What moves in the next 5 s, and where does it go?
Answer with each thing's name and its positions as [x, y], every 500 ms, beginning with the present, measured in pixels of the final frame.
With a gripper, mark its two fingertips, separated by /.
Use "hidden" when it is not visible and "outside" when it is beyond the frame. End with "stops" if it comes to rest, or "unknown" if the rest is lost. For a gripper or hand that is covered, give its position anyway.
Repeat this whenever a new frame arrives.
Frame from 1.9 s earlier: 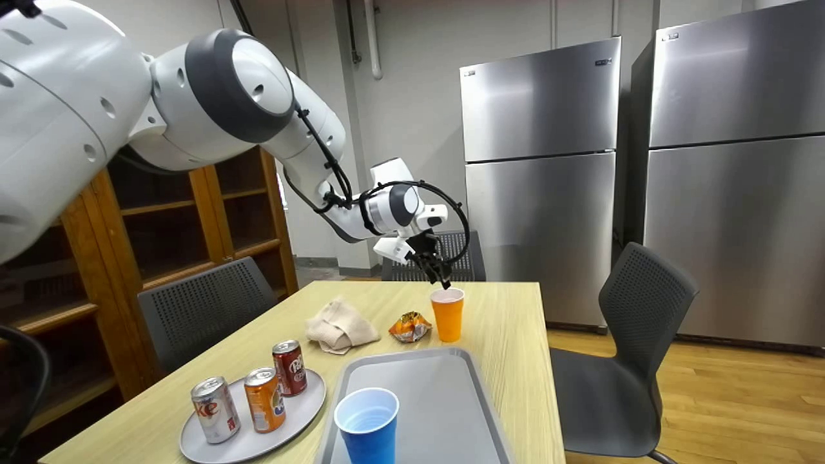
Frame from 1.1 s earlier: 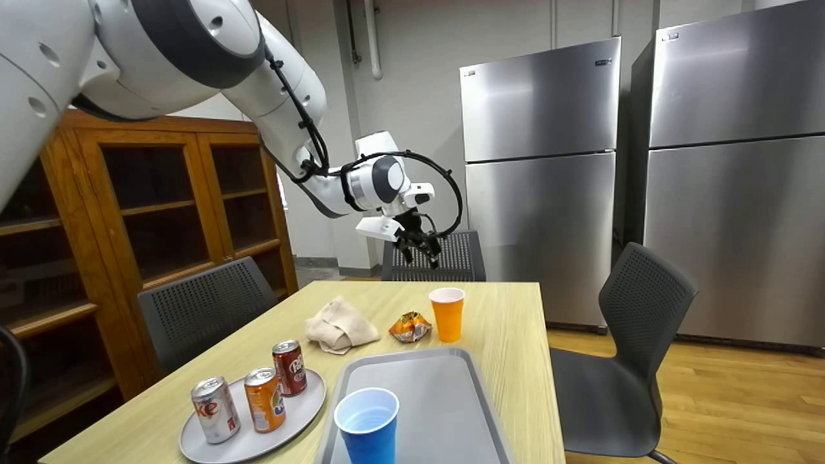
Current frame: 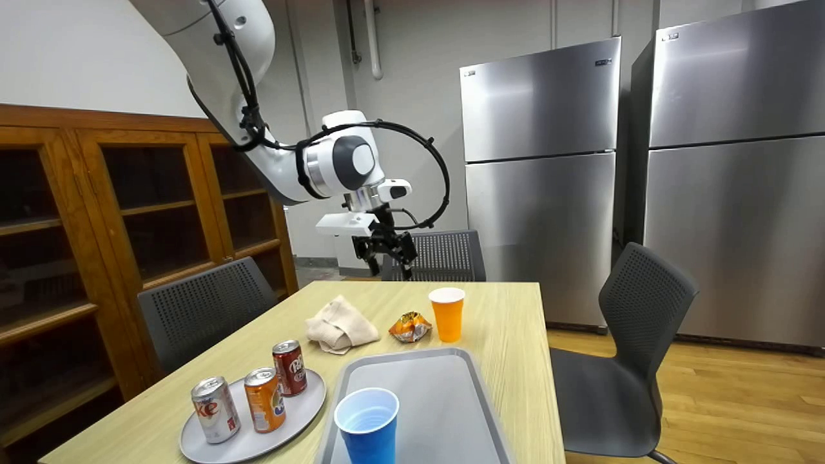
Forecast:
gripper: [409, 277]/[378, 275] [400, 284]/[366, 284] [387, 295]/[351, 295] [377, 311]/[340, 310] [370, 327]/[334, 324] [365, 343]/[328, 338] [365, 364]/[328, 359] [359, 387]/[323, 380] [357, 407]/[322, 397] [359, 419]/[324, 408] [358, 419]/[341, 414]

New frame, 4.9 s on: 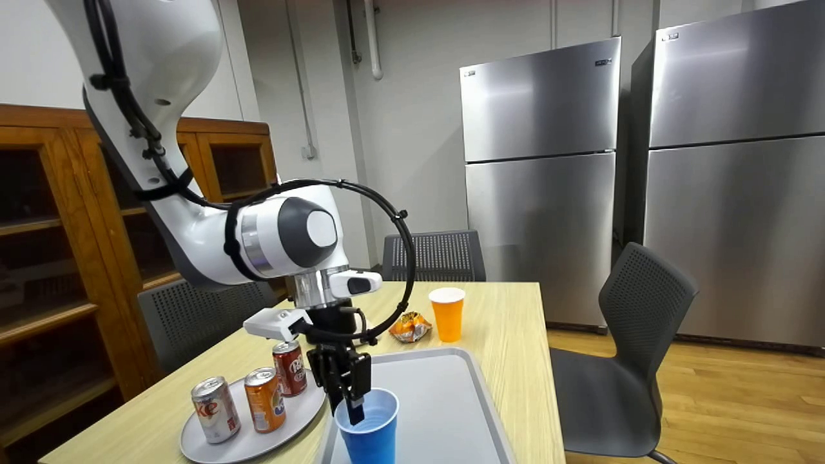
blue plastic cup: [370, 433] [371, 429] [383, 403] [409, 357] [448, 339] [479, 333] [487, 336] [493, 339] stops
gripper: [359, 420]/[339, 414] [354, 409]/[353, 409] [365, 382]/[363, 381] [390, 340]/[389, 340] [433, 324]/[431, 324] [463, 318]/[462, 318] [474, 320]/[473, 319] [486, 318]/[475, 314] [491, 307]/[463, 300] [479, 290]/[449, 284] [451, 279]/[420, 275]

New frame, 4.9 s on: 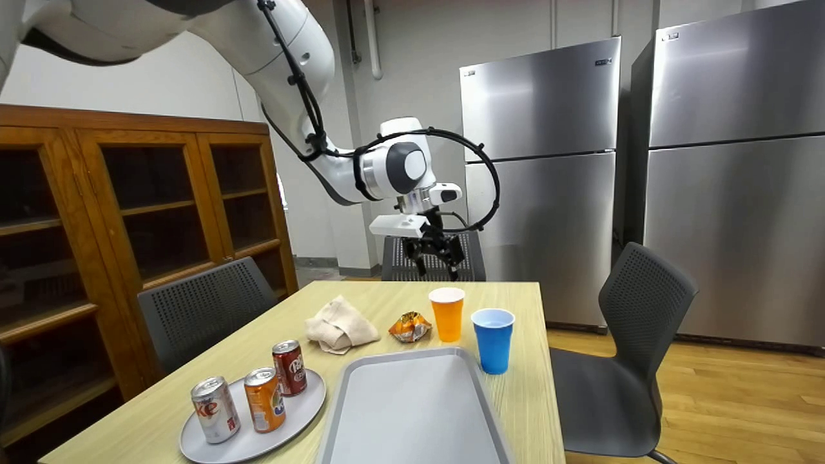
gripper: [455, 279]/[424, 276] [417, 276]/[385, 276] [382, 274]/[349, 276] [349, 276]/[316, 279] [324, 282]/[289, 285] [289, 292]/[255, 295] [271, 303]/[239, 306] [275, 321]/[244, 324] [284, 337]/[254, 336] [291, 343]/[262, 341] [295, 350]/[266, 346]

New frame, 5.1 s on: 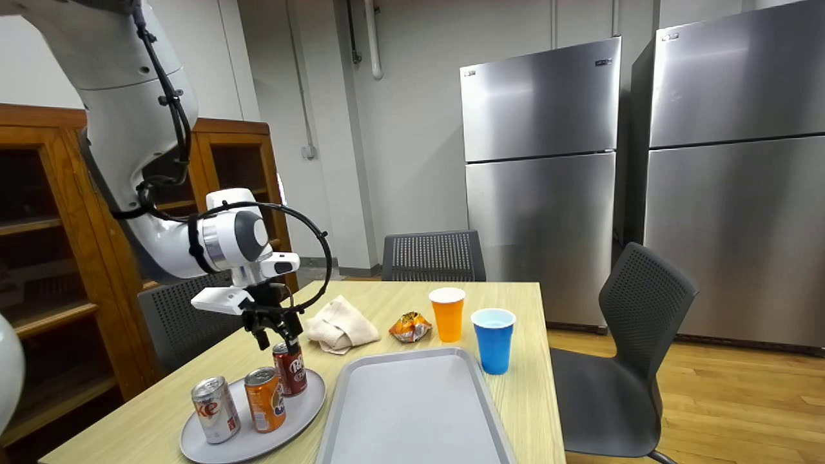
dark red soda can: [290, 369] [290, 369] [293, 363] [295, 356] [301, 350] [322, 342] [352, 345] [383, 349] [410, 356] [427, 364] [432, 368]
gripper: [295, 351]/[266, 347] [297, 358]/[269, 353] [300, 360]/[277, 356] [301, 360]/[282, 356] [310, 344]/[292, 340] [332, 335]/[313, 332] [361, 338]/[340, 334] [395, 342]/[373, 338] [422, 351]/[400, 345] [441, 362]/[418, 355] [449, 359]/[420, 350]

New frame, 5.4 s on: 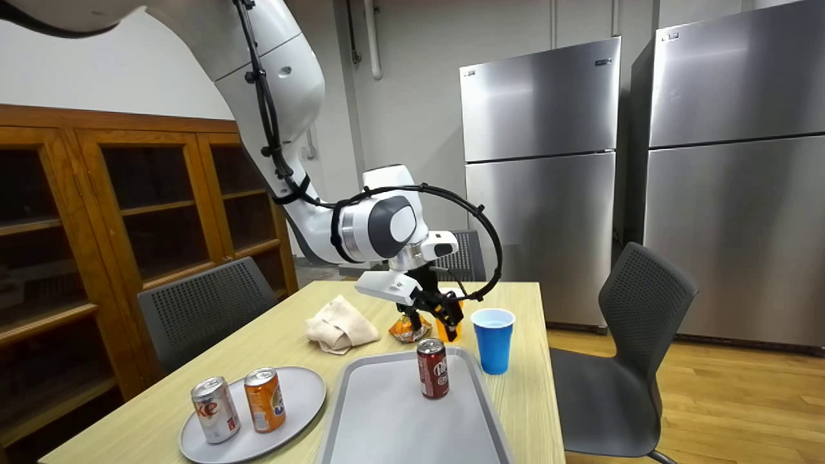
gripper: [453, 338]/[419, 330] [438, 316]/[404, 312] [400, 311]/[368, 308] [358, 314]/[328, 311] [320, 318]/[290, 317] [295, 327]/[266, 325] [286, 342]/[257, 339] [282, 354]/[253, 352] [281, 365]/[252, 362] [278, 376]/[250, 372] [276, 382]/[250, 375]

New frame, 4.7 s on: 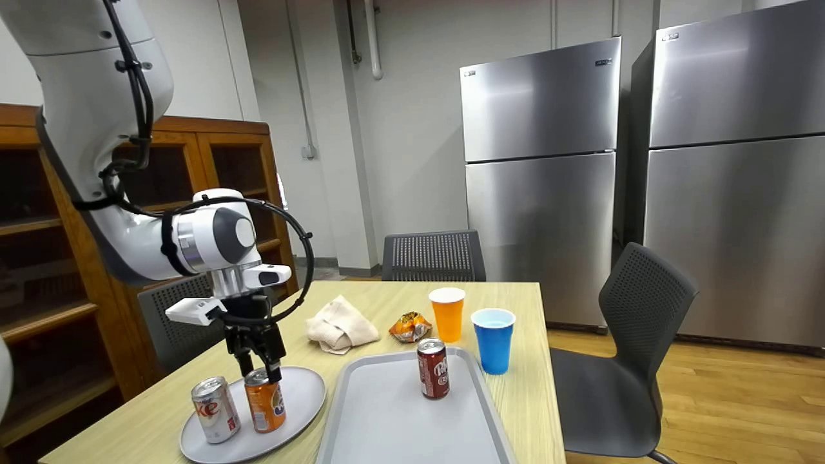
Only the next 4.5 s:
orange soda can: [266, 400] [266, 400] [266, 400] [270, 398] [283, 394] stops
gripper: [277, 379]/[249, 374] [277, 383]/[250, 376] [273, 390]/[253, 384] [276, 390]/[258, 384] [291, 368]/[272, 363] [313, 354]/[293, 350] [316, 352]/[293, 348] [311, 350]/[280, 345] [301, 364]/[270, 358] [296, 382]/[265, 374]

